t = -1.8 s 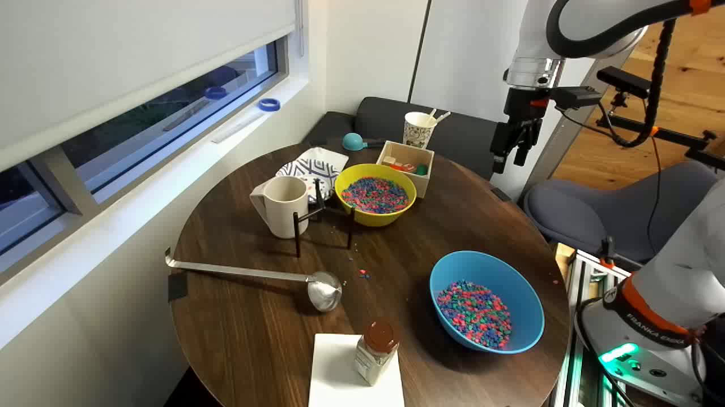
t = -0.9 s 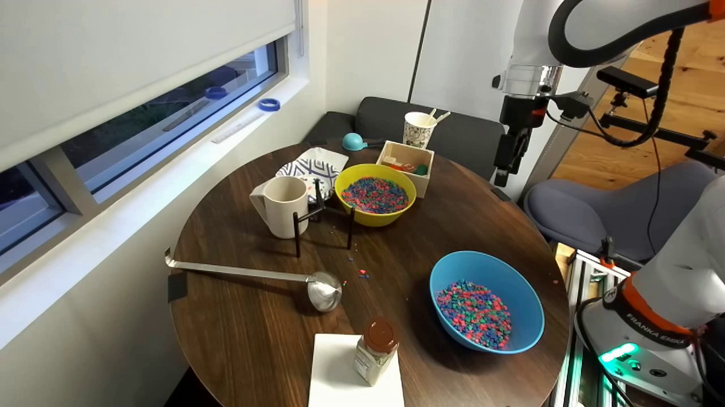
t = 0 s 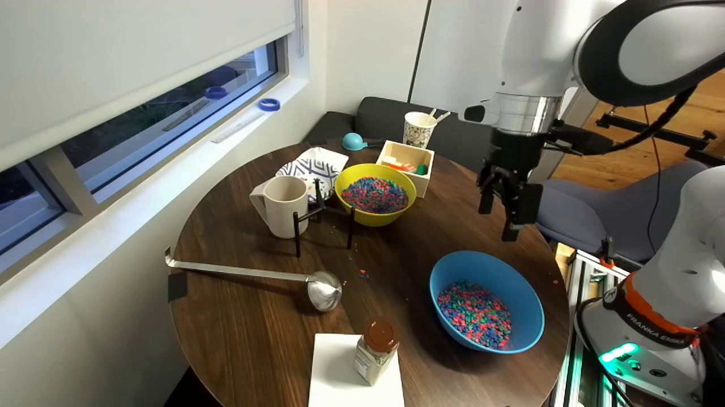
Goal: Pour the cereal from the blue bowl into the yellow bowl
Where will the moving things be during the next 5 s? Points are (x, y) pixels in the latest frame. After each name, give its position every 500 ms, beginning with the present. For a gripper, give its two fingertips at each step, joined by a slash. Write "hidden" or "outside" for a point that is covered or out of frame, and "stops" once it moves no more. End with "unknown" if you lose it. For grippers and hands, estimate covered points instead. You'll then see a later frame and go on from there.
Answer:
blue bowl: (486, 302) (486, 302) (486, 302) (486, 302) (486, 302) (483, 303) (484, 297) (493, 264) (480, 203) (466, 158) (460, 150)
multicolored cereal: (473, 314) (473, 314) (473, 314) (473, 314) (473, 314) (471, 317) (473, 311) (480, 277) (467, 216) (454, 170) (448, 162)
gripper: (485, 213)/(508, 238) (463, 230)/(488, 255) (456, 229)/(481, 255) (450, 245)/(475, 269) (445, 261)/(465, 281) (446, 273)/(451, 279) (454, 275)/(456, 276) (464, 244)/(465, 245) (460, 180)/(461, 181) (454, 131)/(454, 132) (453, 131)/(453, 132)

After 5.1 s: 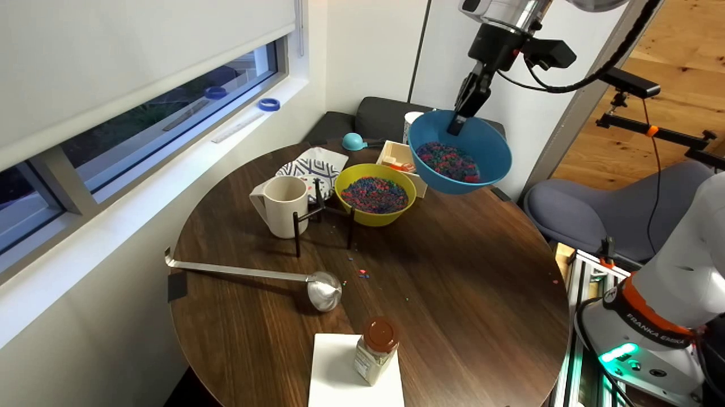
blue bowl: (460, 151) (430, 153) (408, 136) (400, 134) (393, 132) (394, 127) (390, 122) (385, 120) (379, 119) (382, 116) (404, 115)
multicolored cereal: (447, 164) (422, 166) (403, 150) (396, 150) (389, 149) (390, 151) (383, 168) (379, 181) (375, 194) stops
gripper: (452, 133)/(452, 134) (428, 132)/(428, 133) (409, 110)/(409, 112) (403, 99)/(402, 101) (392, 97)/(392, 99) (390, 88)/(391, 90) (384, 80)/(384, 83) (378, 76)/(379, 79) (374, 77)/(374, 80) (373, 69)/(374, 72) (409, 65)/(409, 68)

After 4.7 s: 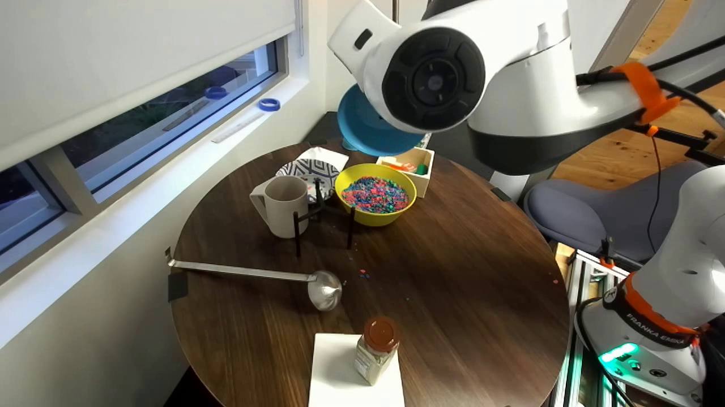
blue bowl: (383, 115) (415, 115) (447, 115) (470, 129) (475, 169) (471, 190) (467, 196) (467, 212) (466, 226) (461, 233) (458, 234)
gripper: (380, 71)/(380, 74) (428, 53)/(427, 56) (459, 53)/(459, 55) (465, 108)/(465, 109) (463, 154)/(463, 155) (460, 178)/(461, 179) (459, 181)/(460, 181) (450, 193)/(450, 194) (450, 211)/(451, 212) (443, 215)/(444, 216) (441, 216)/(442, 216)

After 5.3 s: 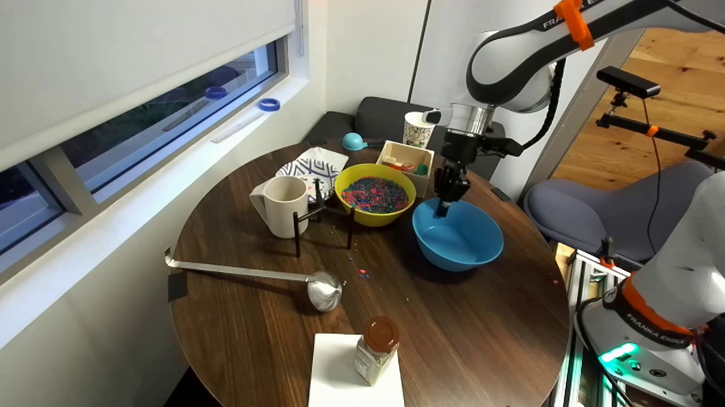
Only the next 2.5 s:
gripper: (440, 216)/(441, 216) (439, 214)/(440, 216) (432, 200)/(441, 210) (434, 160)/(447, 175) (445, 124)/(462, 145) (445, 110)/(464, 136)

